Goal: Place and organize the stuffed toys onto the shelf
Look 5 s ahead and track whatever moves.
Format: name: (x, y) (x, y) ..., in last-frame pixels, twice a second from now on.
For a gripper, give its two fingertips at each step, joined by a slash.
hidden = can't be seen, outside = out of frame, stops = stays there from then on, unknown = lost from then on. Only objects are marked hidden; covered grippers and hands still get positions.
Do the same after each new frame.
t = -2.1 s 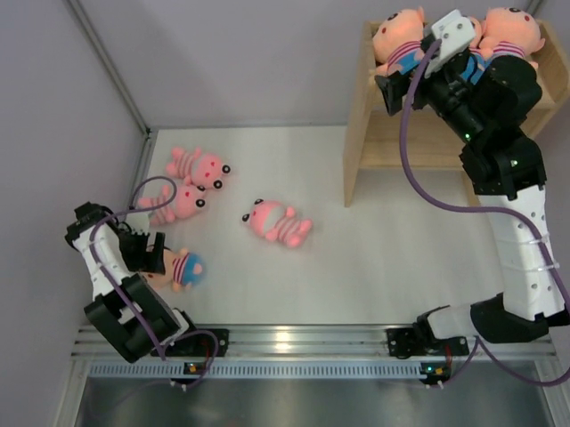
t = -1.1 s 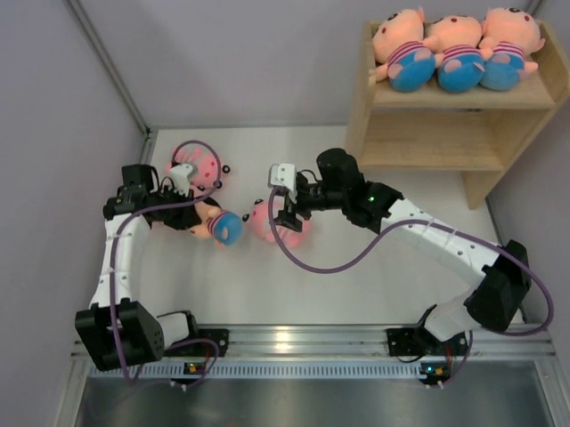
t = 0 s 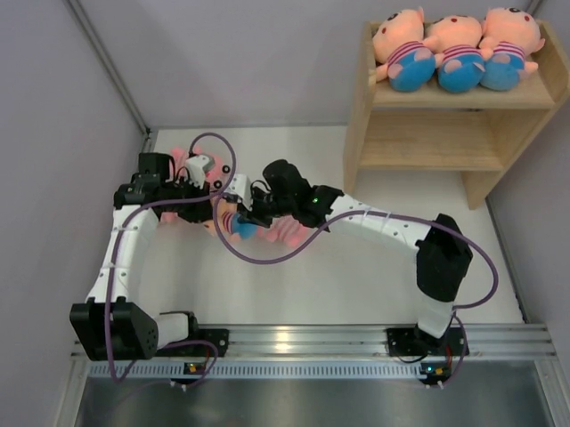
plush doll with blue pants: (230, 220) (277, 119) (430, 11) (545, 11) (553, 27) (563, 31) (567, 43) (547, 33) (550, 33) (554, 34) (557, 34)
robot's left gripper: (213, 215)/(217, 216) (180, 188)/(210, 199) (182, 200)/(211, 211) (187, 205)/(215, 216) (192, 207)/(218, 217) stops
robot's right gripper: (239, 217)/(239, 217) (286, 121)/(286, 120) (456, 2)/(456, 2) outside outside outside outside (539, 33)/(540, 33) (544, 36)/(547, 35) (542, 41)/outside (553, 39)/outside

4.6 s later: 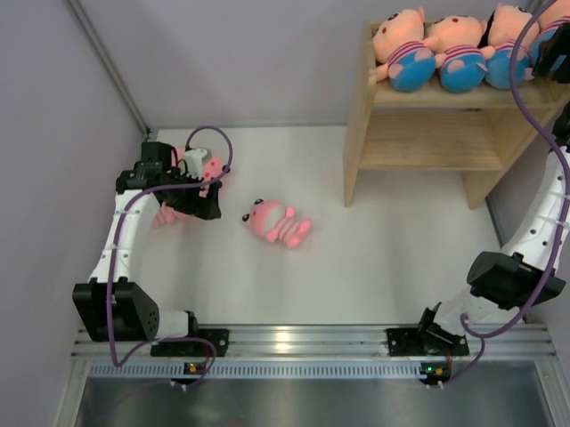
robot's left gripper: (195, 208)/(221, 216) (195, 207)/(220, 216) (195, 207)/(220, 216) (195, 207)/(220, 216) (194, 207)/(220, 216) (194, 207)/(220, 216) (195, 207)/(220, 216) (195, 207)/(220, 216) (195, 211)/(220, 220) (193, 216)/(218, 225) (181, 222)/(208, 230)
robot's right gripper: (547, 41)/outside (557, 31)/outside (558, 29)/outside (565, 33)/(568, 33) (551, 37)/(553, 37) (543, 39)/outside (544, 39)/outside (549, 32)/outside (489, 42)/(545, 27) (293, 128)/(319, 98) (276, 206)/(293, 178)

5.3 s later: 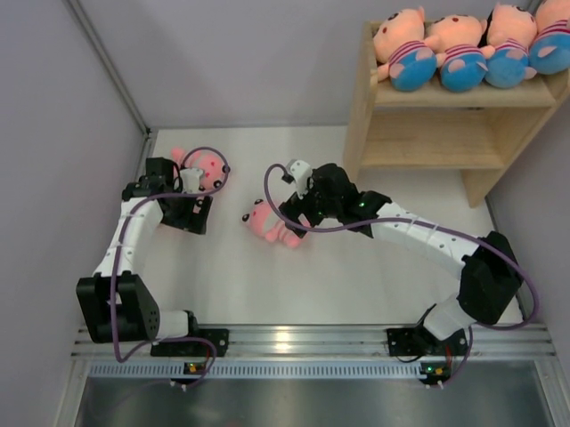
pink striped plush frog: (277, 223) (278, 222) (286, 218) (330, 211) (383, 197) (400, 155) (393, 135) (388, 137) stops
pink striped plush frog: (174, 205) (174, 205) (174, 205) (174, 205) (174, 205) (174, 205) (174, 205) (174, 205) (174, 205) (174, 204) (183, 197)
robot's left gripper: (178, 225)/(205, 233) (178, 230)/(206, 238) (178, 230)/(205, 238) (178, 229)/(205, 237) (179, 229)/(206, 237) (178, 228)/(206, 236) (179, 228)/(205, 236) (179, 227)/(205, 236) (171, 216)/(198, 225) (141, 209)/(166, 218) (162, 196)/(185, 209)
robot's right gripper: (287, 225)/(306, 202) (284, 238)/(303, 220) (301, 230)/(301, 229) (342, 218)/(342, 218) (403, 206)/(403, 206) (419, 169)/(420, 169) (403, 136)/(405, 136) (382, 140)/(397, 138) (375, 140)/(400, 136) (364, 145)/(389, 135) (355, 159)/(379, 145)

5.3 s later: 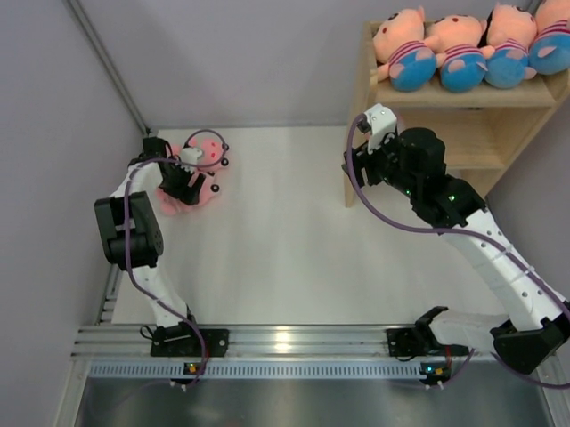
pink striped plush frog: (188, 193) (204, 192) (203, 182) (204, 184) (204, 186) (227, 201) (291, 220) (373, 218) (440, 198) (451, 148) (451, 137)
robot's left gripper: (179, 192)/(198, 202) (205, 197)/(205, 197) (200, 191)/(200, 191) (202, 191)/(202, 191) (200, 191)/(201, 191) (190, 196)/(211, 195) (191, 193)/(212, 194) (194, 187)/(215, 187) stops
robot's right gripper: (344, 164)/(367, 148) (296, 202)/(310, 178) (205, 237)/(208, 208) (190, 231)/(190, 204) (191, 207)/(191, 207) (212, 218)/(212, 218) (275, 225)/(275, 225) (361, 235)/(361, 235) (428, 198)/(428, 198) (444, 151)/(444, 151) (431, 147)/(432, 144)

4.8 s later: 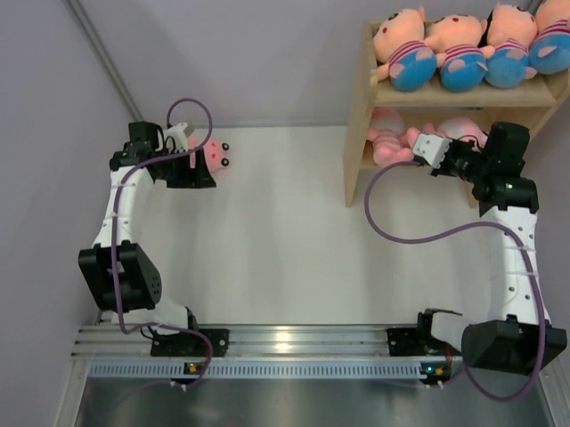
plush doll with blue pants: (553, 36) (553, 36) (553, 36) (553, 36) (553, 36) (553, 36) (552, 33) (547, 24) stops
pink striped plush frog: (447, 137) (456, 138) (452, 141) (454, 140) (453, 139) (458, 140) (456, 135) (432, 144) (431, 131) (429, 123) (432, 124)
plush doll with blue pants: (509, 45) (509, 45) (509, 45) (509, 45) (509, 45) (509, 45) (508, 43) (501, 36) stops
robot's left gripper: (196, 185)/(215, 185) (196, 185)/(215, 184) (197, 183)/(216, 182) (197, 183)/(216, 182) (198, 182)/(217, 182) (198, 184)/(217, 184) (197, 184)/(216, 184) (196, 184)/(215, 185) (196, 185)/(215, 186) (194, 187)/(213, 189) (199, 166)/(219, 174)
robot's right gripper: (430, 145)/(430, 145) (433, 160)/(446, 142) (433, 144)/(467, 128) (439, 143)/(465, 154) (431, 150)/(458, 169) (441, 149)/(449, 154) (445, 148)/(445, 148) (427, 165)/(427, 165) (434, 151)/(450, 146) (437, 137)/(455, 136) (444, 129)/(479, 127)

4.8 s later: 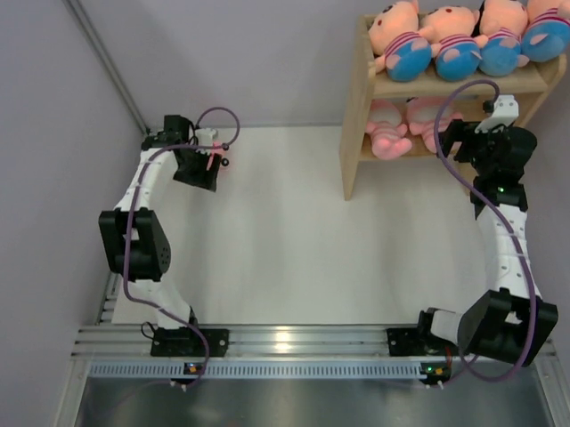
pink striped plush frog: (198, 156) (198, 157) (210, 166) (222, 172) (223, 175) (224, 176) (238, 178) (270, 189) (275, 191) (262, 174) (254, 168)
robot's left gripper: (196, 184)/(216, 190) (192, 143)/(215, 153) (210, 156)/(210, 156) (225, 167)/(225, 167) (228, 175)/(229, 175) (222, 172)/(222, 172) (221, 176)/(229, 171) (215, 174)/(234, 179) (221, 174)/(235, 200) (215, 171)/(228, 206) (228, 154)/(236, 193)
robot's right gripper: (439, 133)/(471, 132) (442, 133)/(477, 129) (428, 136)/(468, 124) (278, 200)/(291, 164) (213, 226)/(210, 195) (213, 211)/(212, 196) (223, 200)/(223, 200) (276, 186)/(276, 186) (278, 187)/(278, 187) (270, 169)/(270, 169) (258, 173)/(258, 173)

